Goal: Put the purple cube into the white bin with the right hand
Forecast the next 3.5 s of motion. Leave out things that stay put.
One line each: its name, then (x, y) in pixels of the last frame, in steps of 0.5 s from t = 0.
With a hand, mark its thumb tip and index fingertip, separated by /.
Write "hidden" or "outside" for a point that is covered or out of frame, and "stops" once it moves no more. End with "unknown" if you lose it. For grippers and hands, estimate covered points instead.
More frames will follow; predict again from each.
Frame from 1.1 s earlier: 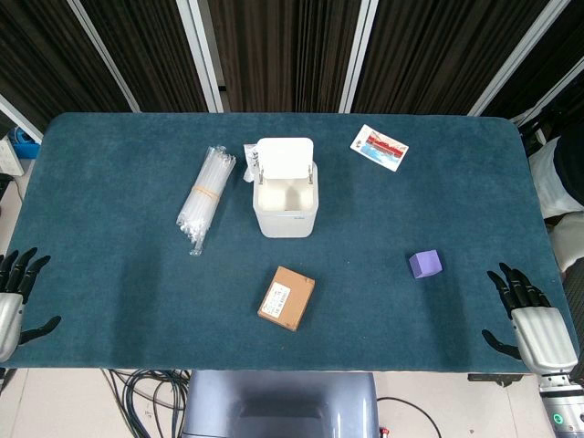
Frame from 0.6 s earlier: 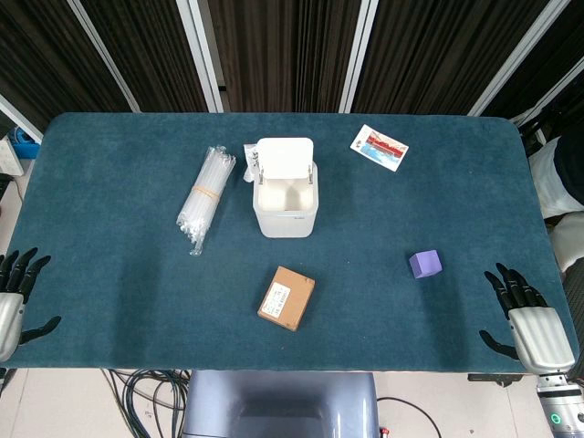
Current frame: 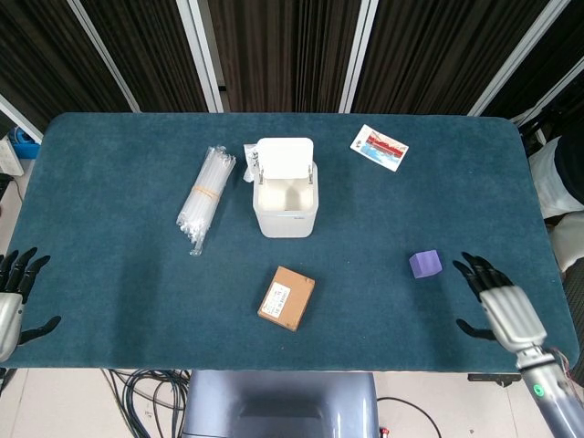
purple cube: (425, 264) (425, 264) (427, 266) (412, 237) (359, 193) (305, 181) hidden hidden
right robot hand: (457, 320)/(454, 262) (425, 284)/(402, 235) (419, 279)/(412, 261) (401, 247)/(399, 229) (348, 204)/(344, 187) (294, 190)/(285, 172) (306, 214)/(279, 157) (398, 251)/(385, 183)

